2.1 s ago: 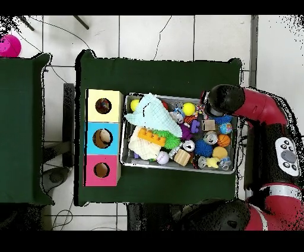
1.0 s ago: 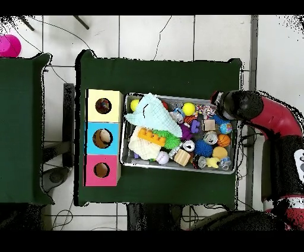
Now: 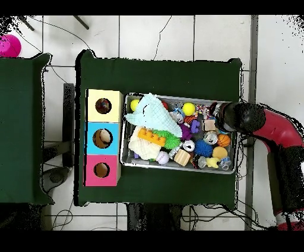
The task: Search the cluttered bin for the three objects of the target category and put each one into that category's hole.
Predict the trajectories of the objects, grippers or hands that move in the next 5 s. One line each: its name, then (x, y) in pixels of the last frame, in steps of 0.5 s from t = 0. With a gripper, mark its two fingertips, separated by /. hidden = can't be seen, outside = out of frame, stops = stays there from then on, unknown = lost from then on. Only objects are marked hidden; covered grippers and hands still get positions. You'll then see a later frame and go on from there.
gripper: (213, 109)/(221, 112) (202, 110)/(211, 112) (198, 108)/(206, 110) (199, 110)/(208, 111) (202, 112)/(211, 113) (203, 113)/(212, 114) (203, 112)/(212, 113) (204, 109)/(212, 109) stops

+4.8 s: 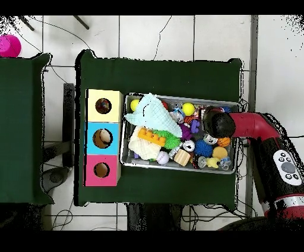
multicolored polka-dot cloth: (205, 112) (204, 113) (204, 113) (206, 111) (216, 104) (220, 99) (214, 94) (191, 86) (156, 80) (137, 73) (134, 68)
gripper: (204, 109)/(212, 109) (204, 110)/(213, 110) (209, 110)/(210, 110) (209, 110)/(209, 110) (211, 108)/(211, 108) (222, 99)/(222, 99) (232, 92)/(232, 92) (226, 88)/(226, 88) (199, 79)/(199, 79) (164, 73)/(164, 73) (148, 66)/(148, 66)

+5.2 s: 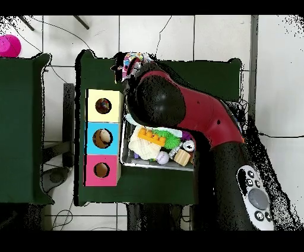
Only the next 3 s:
multicolored polka-dot cloth: (133, 67) (132, 68) (129, 72) (124, 75) (119, 76) (115, 80) (113, 85)
gripper: (144, 61)/(144, 61) (142, 63)/(142, 63) (140, 68)/(140, 68) (136, 72)/(136, 72) (130, 72)/(130, 72) (126, 76)/(126, 76) (124, 83)/(124, 83)

